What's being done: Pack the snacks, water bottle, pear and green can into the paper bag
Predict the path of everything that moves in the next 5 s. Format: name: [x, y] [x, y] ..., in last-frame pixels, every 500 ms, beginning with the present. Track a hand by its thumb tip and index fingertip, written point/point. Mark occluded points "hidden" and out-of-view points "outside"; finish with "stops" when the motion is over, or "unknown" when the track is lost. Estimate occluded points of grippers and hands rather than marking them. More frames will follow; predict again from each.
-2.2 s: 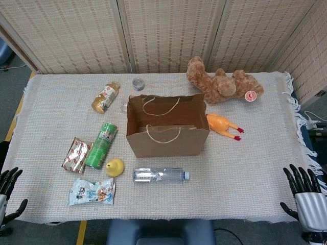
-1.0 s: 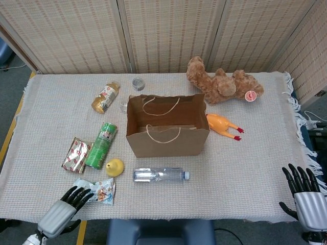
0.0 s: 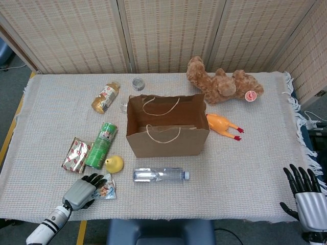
light blue snack bag: [96, 188] [77, 181] [68, 147] [105, 123] [158, 110] hidden hidden hidden hidden hidden hidden
left robot hand: [93, 200]/[107, 180] [78, 186]/[86, 173] [68, 153]/[75, 137] [104, 129]/[112, 113] [155, 115]/[165, 100] [165, 124]/[178, 100] [127, 129]/[137, 99] [85, 152]/[91, 121] [67, 183]/[72, 155] [73, 181]/[79, 155] [77, 175]/[86, 152]

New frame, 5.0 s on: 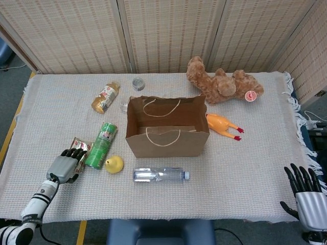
gold foil snack packet: [77, 155] [75, 154] [72, 151] [61, 145] [59, 119] [108, 109] [150, 127] [174, 136] [188, 134] stops
left robot hand: [77, 175]/[86, 152] [74, 173]/[83, 150] [72, 163]/[77, 149] [60, 153]/[63, 142] [54, 129]/[55, 115] [99, 120]/[105, 104] [140, 135]/[150, 122] [156, 143]/[166, 124] [150, 142]/[158, 110] [109, 135]/[111, 102] [65, 167]/[64, 138]

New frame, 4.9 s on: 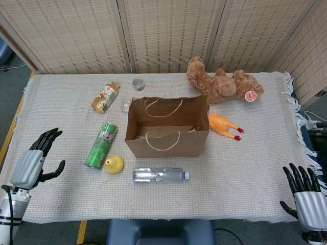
clear water bottle: [160, 175] [160, 175] [160, 175] [160, 175] [160, 175] [160, 175] [160, 175] [157, 176] [148, 177] [123, 174] [104, 143]
left robot hand: [64, 161]/[62, 132] [69, 201]/[80, 178] [99, 221]/[116, 204] [121, 215]/[140, 197] [138, 204]/[158, 187] [148, 199]/[169, 182] [153, 192]/[174, 175] [151, 186]/[170, 170] [146, 183]/[159, 168] [123, 182]/[138, 164] [104, 152]/[116, 131]

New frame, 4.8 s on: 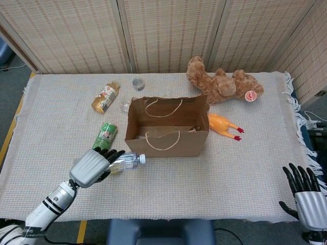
clear water bottle: [109, 163] [96, 113] [134, 118] [158, 116] [162, 129] stops
left robot hand: [110, 171]/[125, 152] [95, 124]/[104, 99] [131, 130]/[145, 106] [154, 127]/[170, 105] [161, 128]/[180, 104] [138, 125]/[155, 101] [103, 136]/[116, 112] [77, 167]/[87, 144] [93, 179]/[104, 158] [106, 184]/[118, 164] [114, 179]/[126, 160]

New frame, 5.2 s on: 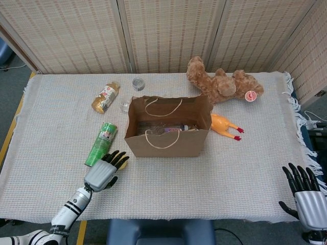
yellow pear: [118, 162] [118, 163] [117, 163] [117, 166] [112, 169] [89, 156] [98, 115] [160, 126] [177, 125] [182, 118] [180, 125]
left robot hand: [117, 177]/[129, 157] [115, 175]/[127, 156] [118, 175]/[130, 157] [119, 176]/[128, 163] [114, 178]/[122, 165] [92, 164]/[100, 150] [101, 124]/[106, 106] [160, 136]/[170, 118] [177, 134]/[187, 118] [182, 129]/[192, 111] [176, 135]/[190, 114]

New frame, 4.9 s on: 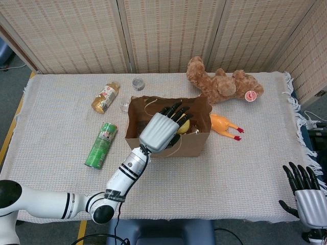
yellow pear: [180, 125] hidden [167, 134] stops
green can: [101, 145] [101, 145] [101, 145] [101, 145] [101, 145] [101, 145] [101, 145] [101, 145] [101, 144] [101, 138] [104, 138]
left robot hand: [179, 136]/[193, 115] [167, 133]/[180, 110] [108, 126]/[113, 100] [60, 151]/[57, 125] [62, 179]/[56, 153] [86, 183]/[80, 157] [100, 178]/[96, 153] [106, 173]/[103, 148] [109, 167]/[105, 142] [108, 160]/[104, 136] [107, 157]/[103, 132]

